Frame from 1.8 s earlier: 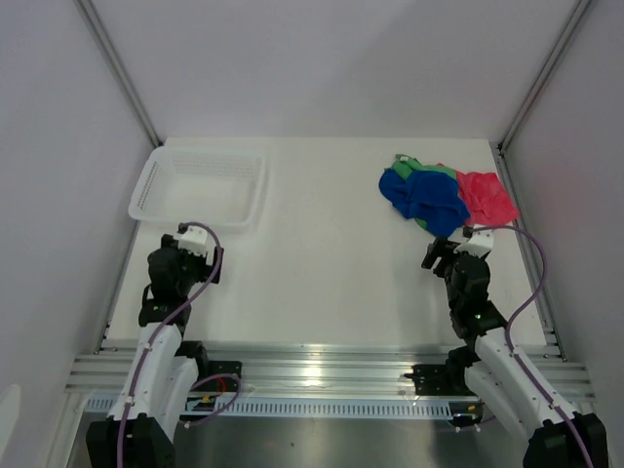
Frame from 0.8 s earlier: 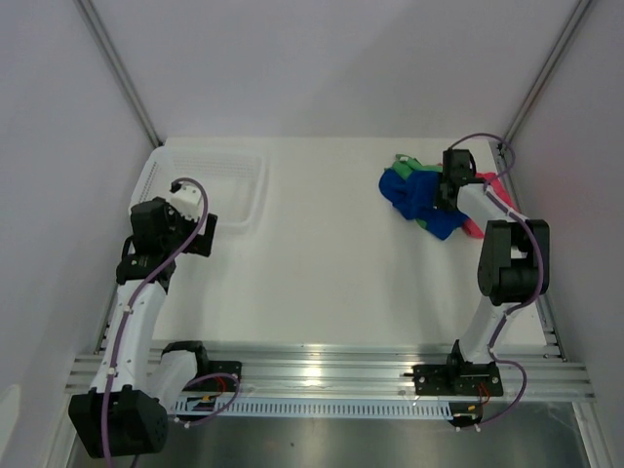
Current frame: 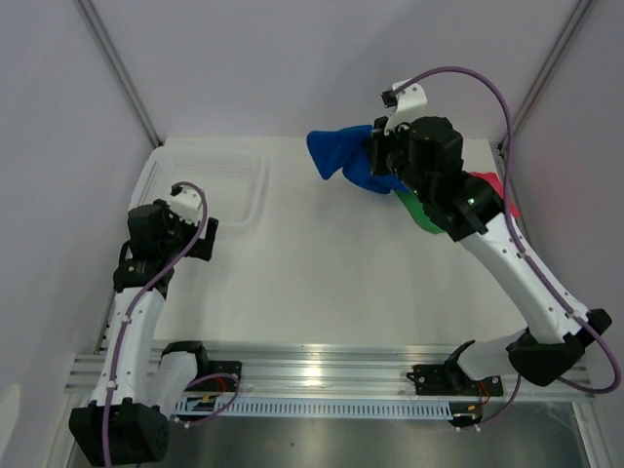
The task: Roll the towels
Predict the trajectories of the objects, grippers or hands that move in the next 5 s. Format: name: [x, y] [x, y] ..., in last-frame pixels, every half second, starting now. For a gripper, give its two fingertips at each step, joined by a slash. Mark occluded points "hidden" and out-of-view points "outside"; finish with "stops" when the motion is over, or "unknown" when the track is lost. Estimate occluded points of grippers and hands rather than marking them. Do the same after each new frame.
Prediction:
blue towel: [359, 156] [344, 205] [332, 246] [332, 246] [327, 248] stops
robot's left gripper: [180, 226]/[213, 237] [186, 209]/[218, 224] [241, 222]/[262, 248] [271, 241]/[275, 270] [289, 233]/[289, 233] [294, 174]/[303, 197] [267, 182]/[286, 210] [234, 249]/[253, 277] [236, 249]/[255, 277] stops
robot's right gripper: [365, 142]/[365, 142] [355, 205]/[356, 205] [387, 207]/[406, 212] [359, 224]/[375, 222] [380, 255]/[380, 255] [368, 278]/[383, 285] [355, 243]/[365, 244] [338, 261]/[344, 260] [336, 266]/[342, 264] [327, 267]/[337, 263] [336, 271]/[336, 271]

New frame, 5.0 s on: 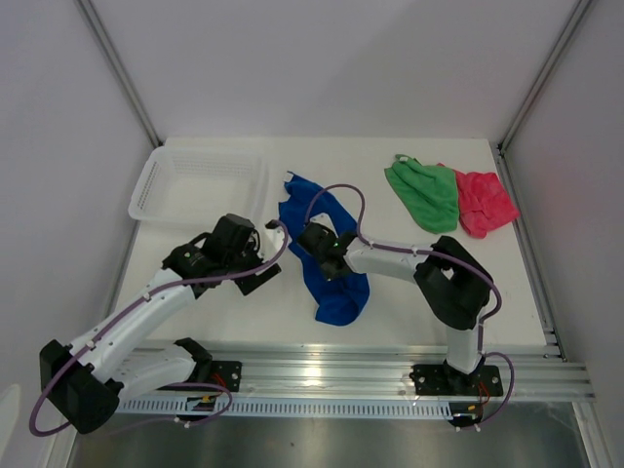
blue towel: [325, 250] [328, 250] [330, 250] [332, 250] [334, 250] [336, 239] [340, 220] [270, 236] [285, 233] [288, 254] [288, 257]
robot's left gripper: [239, 250]/[258, 278] [296, 273]/[294, 306] [335, 307]/[323, 335] [329, 319]/[315, 340] [329, 321]/[329, 321] [312, 289]/[312, 289] [279, 196]/[279, 196] [267, 115]/[267, 115] [319, 148]/[319, 148] [307, 239]/[307, 239] [290, 259]/[290, 259]
robot's right gripper: [336, 270]/[336, 270] [382, 258]/[382, 258] [390, 282]/[390, 282] [396, 278]/[396, 278] [398, 278]/[398, 278] [408, 254]/[408, 254] [432, 183]/[432, 183] [395, 105]/[395, 105] [369, 191]/[372, 191] [368, 215]/[379, 214] [351, 271]/[363, 267]

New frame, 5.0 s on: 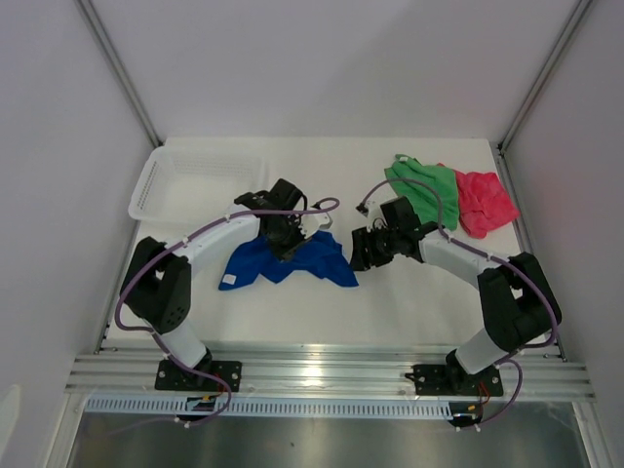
blue towel: [288, 257] [288, 257] [289, 257] [311, 200] [319, 185] [320, 213] [321, 156] [324, 86] [323, 158] [320, 213] [321, 233]
robot's left gripper: [290, 260]/[290, 260] [289, 256]/[289, 256] [288, 254]/[288, 254] [290, 180]/[290, 180] [240, 129]/[240, 129] [266, 180]/[266, 180] [277, 104]/[277, 104] [265, 33]/[265, 33] [271, 155]/[271, 155] [269, 275]/[269, 275] [268, 309]/[268, 309]
robot's right gripper: [350, 268]/[362, 263] [348, 286]/[359, 281] [351, 282]/[351, 282] [360, 180]/[360, 180] [377, 131]/[377, 131] [366, 164]/[366, 164] [369, 92]/[369, 92] [380, 14]/[380, 14] [365, 166]/[365, 166] [365, 275]/[365, 275] [361, 303]/[361, 303]

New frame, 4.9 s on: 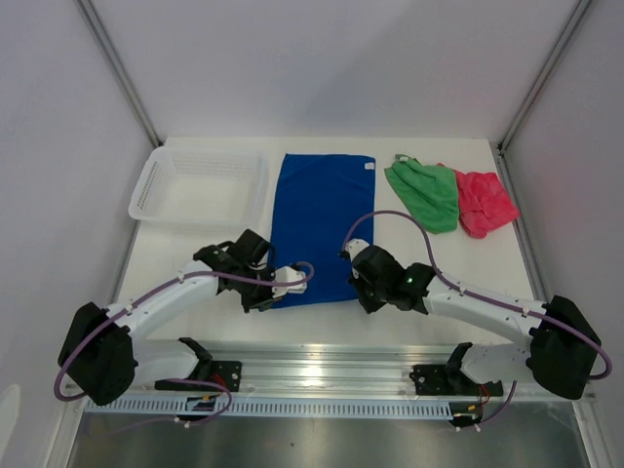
blue towel: [321, 231] [322, 245] [323, 248] [323, 248] [329, 245] [331, 245] [331, 245] [329, 245] [329, 248] [336, 251] [352, 250]
robot's left gripper: [268, 308]/[268, 308] [269, 315]/[269, 329] [275, 274]/[277, 281] [271, 277]/[275, 285] [278, 288]/[283, 299] [283, 250]/[291, 260] [270, 240]/[280, 249] [266, 253]/[276, 261] [263, 261]/[272, 270] [261, 264]/[270, 273] [273, 229]/[283, 236]
robot's right gripper: [361, 301]/[361, 301] [360, 323]/[371, 316] [375, 246]/[375, 246] [367, 242]/[367, 242] [373, 230]/[373, 230] [380, 234]/[390, 234] [384, 311]/[397, 313] [384, 316]/[384, 316] [381, 330]/[381, 330] [400, 326]/[400, 326] [433, 301]/[433, 301]

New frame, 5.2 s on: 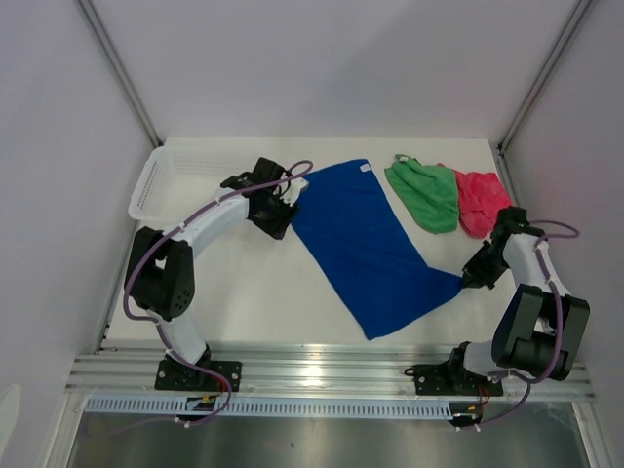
blue towel: [366, 250] [377, 250] [376, 249] [376, 249] [364, 276] [363, 279] [364, 279] [362, 279] [356, 275] [350, 276] [347, 277]
robot's left gripper: [272, 230]/[282, 237] [268, 227]/[279, 235] [256, 217]/[268, 224] [256, 217]/[268, 224] [259, 221]/[268, 232] [263, 271]/[260, 288] [270, 262]/[266, 275] [264, 270]/[264, 270] [247, 288]/[247, 288] [242, 298]/[242, 298] [236, 307]/[236, 307]
robot's right gripper: [462, 286]/[462, 286] [430, 226]/[449, 230] [325, 271]/[336, 264] [333, 269]/[333, 269] [353, 328]/[353, 328] [349, 296]/[361, 286] [429, 261]/[445, 272] [446, 277]/[458, 287] [437, 241]/[438, 242] [447, 259]/[466, 272] [432, 305]/[446, 320]

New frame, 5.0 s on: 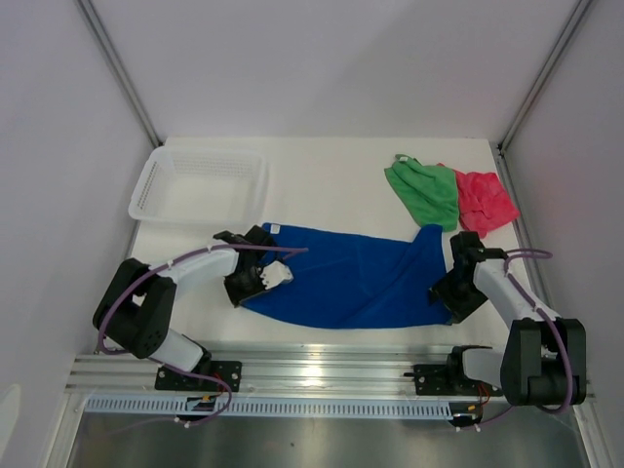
blue towel: [347, 277] [344, 278] [342, 279] [339, 280] [339, 280] [335, 285] [330, 294] [333, 285] [334, 277] stops
robot's left gripper: [237, 306]/[237, 306] [225, 321]/[225, 321] [224, 313]/[224, 313] [225, 314]/[225, 314] [225, 312]/[225, 312] [222, 318]/[222, 318] [214, 331]/[214, 331] [223, 299]/[223, 299] [225, 277]/[225, 277] [225, 265]/[225, 265] [225, 261]/[228, 265]
robot's right gripper: [433, 305]/[447, 321] [427, 273]/[445, 286] [428, 303]/[441, 287] [436, 339]/[438, 321] [438, 317]/[438, 314] [439, 319]/[439, 319] [444, 322]/[444, 322] [437, 288]/[437, 288] [437, 257]/[437, 257] [436, 252]/[436, 252] [431, 251]/[438, 243]

